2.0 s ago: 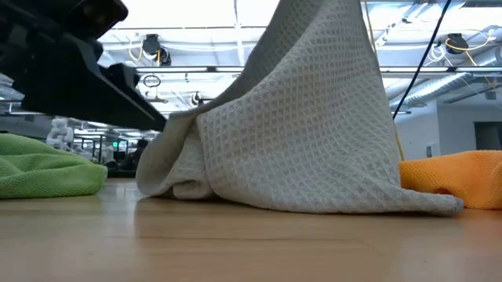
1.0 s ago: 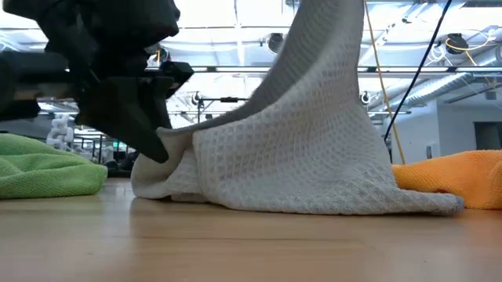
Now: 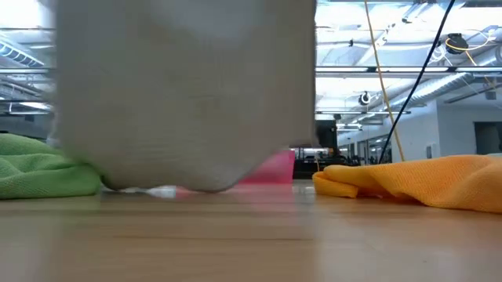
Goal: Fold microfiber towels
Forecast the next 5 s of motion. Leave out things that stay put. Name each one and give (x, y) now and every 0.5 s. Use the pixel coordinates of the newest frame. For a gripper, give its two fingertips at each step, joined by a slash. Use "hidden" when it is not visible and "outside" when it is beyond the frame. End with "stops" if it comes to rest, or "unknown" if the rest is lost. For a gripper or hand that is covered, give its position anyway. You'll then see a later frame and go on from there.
grey waffle-weave towel: (185, 86) (220, 114) (255, 168) (251, 176) (251, 176) (251, 176) (251, 175) (248, 167) (245, 158) (240, 155) (239, 147)
robot's left gripper: outside outside (139, 66)/(135, 63) (165, 111)/(155, 108) (203, 177)/(193, 183) (208, 188)/(198, 191) (197, 188)/(196, 188) (187, 109)/(187, 109) (168, 67)/(168, 67) (174, 53)/(174, 53) (176, 50)/(176, 50)
robot's right gripper: outside outside (321, 39)/(321, 39) (338, 75)/(338, 75) (338, 75)/(338, 75) (338, 75)/(338, 75) (337, 75)/(337, 75) (329, 64)/(329, 64) (328, 29)/(328, 30) (312, 43)/(312, 43) (305, 67)/(305, 67)

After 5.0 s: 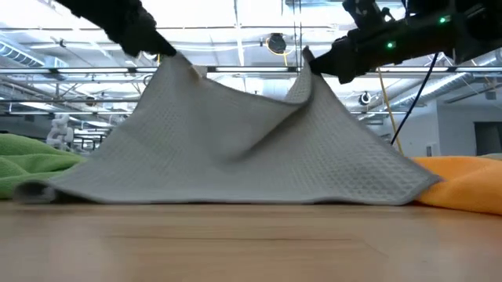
grey waffle-weave towel: (239, 147) (237, 160) (243, 168) (245, 170) (245, 173) (239, 176) (234, 178) (231, 179) (231, 179) (233, 177) (227, 114)
robot's left gripper: (176, 50)/(176, 50) (166, 71)/(166, 71) (124, 133)/(122, 133) (133, 128)/(118, 131) (137, 146)/(113, 150) (150, 147)/(149, 147) (171, 139)/(171, 139) (171, 140)/(171, 140) (172, 139)/(172, 139) (174, 136)/(174, 136) outside
robot's right gripper: (305, 67)/(305, 67) (302, 82)/(302, 82) (314, 88)/(314, 88) (318, 100)/(318, 100) (324, 108)/(324, 108) (341, 129)/(333, 126) (367, 147)/(354, 140) (352, 144)/(345, 140) (353, 154)/(345, 150) (343, 156)/(343, 156) outside

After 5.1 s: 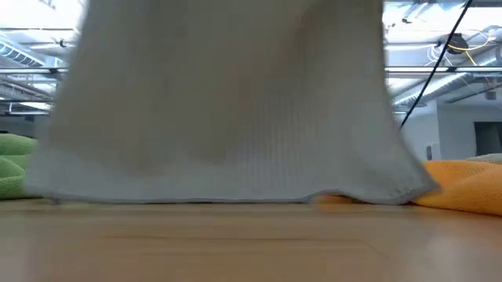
grey waffle-weave towel: (226, 98) (325, 51) (207, 102) (220, 143) (227, 147) (227, 153) (221, 163) (212, 171) (196, 173) (188, 174) (188, 174)
robot's left gripper: outside outside outside (158, 75)/(158, 75) (146, 117)/(146, 117) (151, 131)/(151, 131) (167, 125)/(168, 125) (178, 123)/(178, 123) stops
robot's right gripper: outside outside outside (295, 49)/(295, 49) (312, 61)/(312, 61) (310, 75)/(310, 75) (321, 106)/(321, 106) (327, 111)/(335, 115) (324, 86)/(329, 97) (321, 142)/(316, 143) (303, 190)/(301, 180)

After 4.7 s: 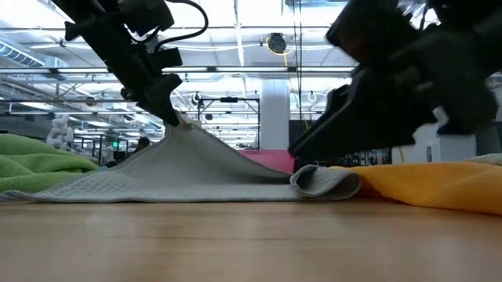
grey waffle-weave towel: (188, 174) (188, 174) (190, 174) (201, 174) (207, 174) stops
robot's right gripper: (298, 158)/(294, 155) (300, 188)/(299, 178) (295, 196)/(296, 192) (305, 143)/(305, 143) (383, 134)/(383, 134) (407, 124)/(409, 123) (364, 162)/(356, 151) (352, 176)/(347, 163) (349, 184)/(345, 174) (339, 161)/(339, 161) (346, 164)/(345, 162)

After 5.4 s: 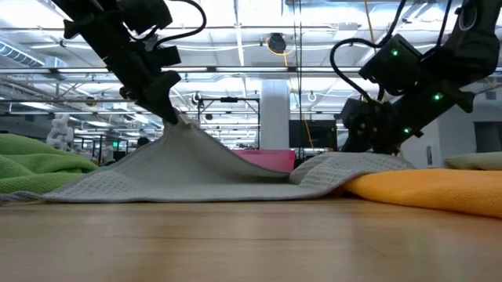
grey waffle-weave towel: (206, 174) (206, 173) (208, 159) (214, 149) (217, 151) (216, 159) (214, 166) (211, 164) (208, 166) (205, 168) (204, 171)
robot's left gripper: (176, 122)/(176, 122) (177, 121)/(177, 121) (174, 97)/(174, 97) (155, 71)/(155, 71) (149, 83)/(149, 83) (134, 99)/(134, 99) (126, 123)/(126, 123) (127, 98)/(126, 98) (108, 116)/(107, 116) (114, 111)/(111, 111) (111, 128)/(110, 128)
robot's right gripper: (343, 179)/(339, 165) (339, 168)/(339, 167) (324, 114)/(324, 114) (321, 83)/(322, 83) (323, 94)/(323, 94) (335, 104)/(335, 104) (352, 136)/(352, 136) (349, 132)/(348, 132) (353, 135)/(353, 135) (355, 142)/(355, 143) (363, 157)/(362, 157)

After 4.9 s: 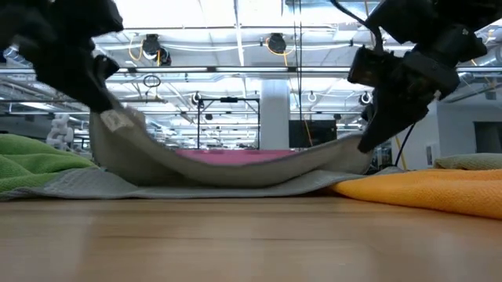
grey waffle-weave towel: (204, 171) (204, 171) (200, 175) (196, 177) (192, 176) (188, 175) (180, 175) (187, 183) stops
robot's left gripper: (113, 117)/(112, 117) (114, 125)/(113, 125) (111, 137)/(111, 137) (101, 142)/(101, 142) (94, 144)/(93, 144) (96, 122)/(96, 122) (73, 127)/(69, 126) (75, 124)/(48, 113) (47, 186)/(35, 183) (74, 137)/(68, 135) (116, 154)/(112, 153)
robot's right gripper: (360, 151)/(360, 151) (359, 139)/(359, 139) (370, 154)/(370, 154) (375, 153)/(371, 156) (396, 151)/(386, 157) (396, 160)/(396, 161) (395, 160)/(395, 161) (397, 160)/(397, 160) (340, 112)/(340, 113) (299, 181)/(299, 181) (297, 167)/(296, 168)

